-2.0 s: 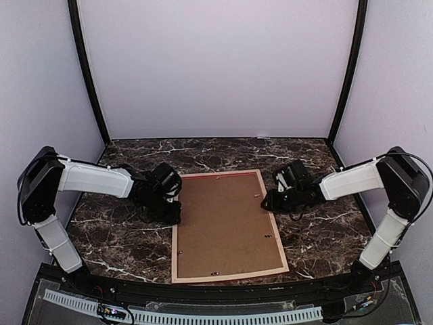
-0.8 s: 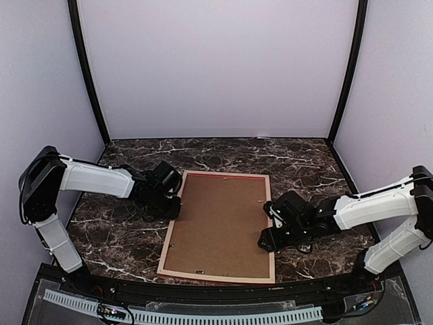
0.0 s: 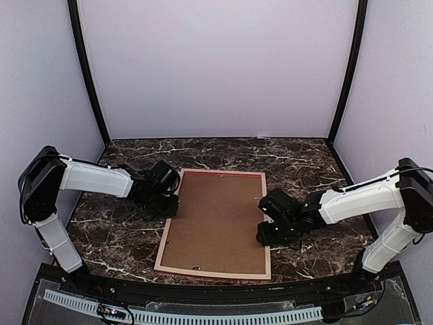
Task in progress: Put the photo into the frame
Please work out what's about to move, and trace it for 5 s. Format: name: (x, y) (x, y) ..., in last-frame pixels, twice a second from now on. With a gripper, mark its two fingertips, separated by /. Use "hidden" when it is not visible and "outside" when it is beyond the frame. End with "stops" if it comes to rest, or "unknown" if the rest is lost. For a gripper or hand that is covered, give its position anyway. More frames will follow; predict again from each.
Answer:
robot's right gripper: (258, 238)/(269, 236) (260, 235)/(268, 234) (260, 235)/(268, 234) (262, 220)/(275, 220) (260, 200)/(275, 200) (257, 194)/(271, 195) (258, 194)/(271, 194) (259, 197)/(272, 195) (262, 200)/(274, 197) (264, 201)/(274, 198) (265, 201)/(275, 199)

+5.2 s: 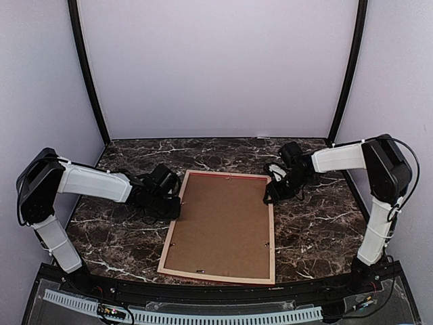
robot's right gripper: (266, 201)/(275, 199) (267, 202)/(276, 200) (268, 201)/(274, 200) (267, 200)/(276, 198) (265, 201)/(275, 199) (265, 201)/(274, 199) (264, 201)/(274, 198) (264, 203)/(275, 200) (267, 202)/(278, 201) (265, 195)/(273, 196) (254, 184)/(262, 184)

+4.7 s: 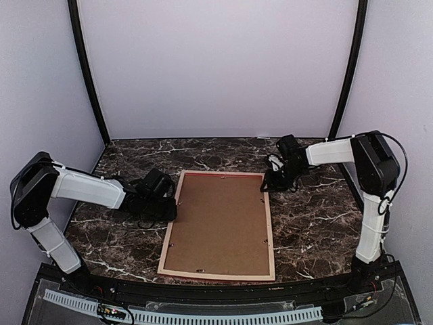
robot's right gripper: (261, 190)/(267, 191) (253, 182)/(263, 183) (256, 184)/(268, 183) (258, 190)/(269, 189) (258, 193)/(270, 191) (258, 194)/(270, 192) (258, 197)/(270, 196) (255, 198)/(267, 197) (251, 194)/(263, 193) (251, 191)/(263, 190) (253, 189)/(265, 189)

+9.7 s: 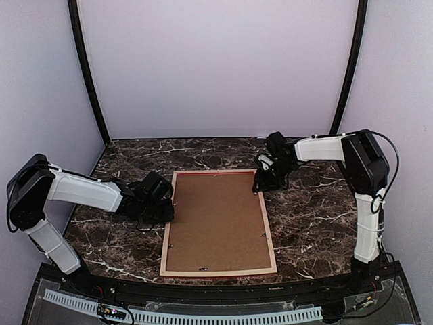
wooden picture frame: (217, 224) (217, 224) (217, 224) (217, 223) (224, 225) (230, 227) (229, 224) (225, 220) (219, 222) stops
robot's left gripper: (167, 216)/(172, 215) (167, 216)/(172, 215) (167, 216)/(171, 215) (158, 214)/(177, 212) (172, 185)/(192, 189) (165, 186)/(184, 191) (156, 215)/(175, 214) (164, 205)/(182, 203) (161, 197)/(176, 195) (163, 199)/(171, 198) (164, 199)/(171, 198)
robot's right gripper: (254, 191)/(262, 191) (257, 194)/(271, 194) (256, 206)/(269, 206) (259, 206)/(264, 206) (260, 199)/(264, 198) (261, 198)/(265, 197) (263, 196)/(267, 196) (258, 200)/(262, 200) (254, 202)/(264, 203) (249, 186)/(262, 189) (249, 183)/(261, 184)

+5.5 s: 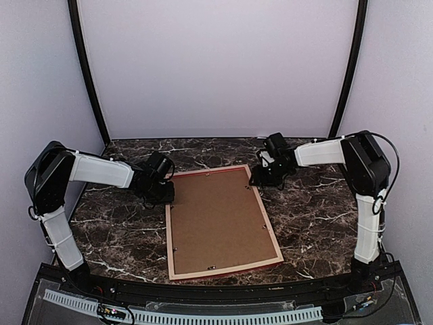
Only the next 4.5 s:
robot's right gripper: (250, 184)/(261, 185) (248, 184)/(260, 184) (247, 187)/(259, 185) (247, 190)/(258, 187) (249, 190)/(257, 188) (252, 190)/(258, 189) (252, 191)/(260, 189) (253, 192)/(260, 190) (254, 191)/(259, 189) (255, 188)/(265, 187)

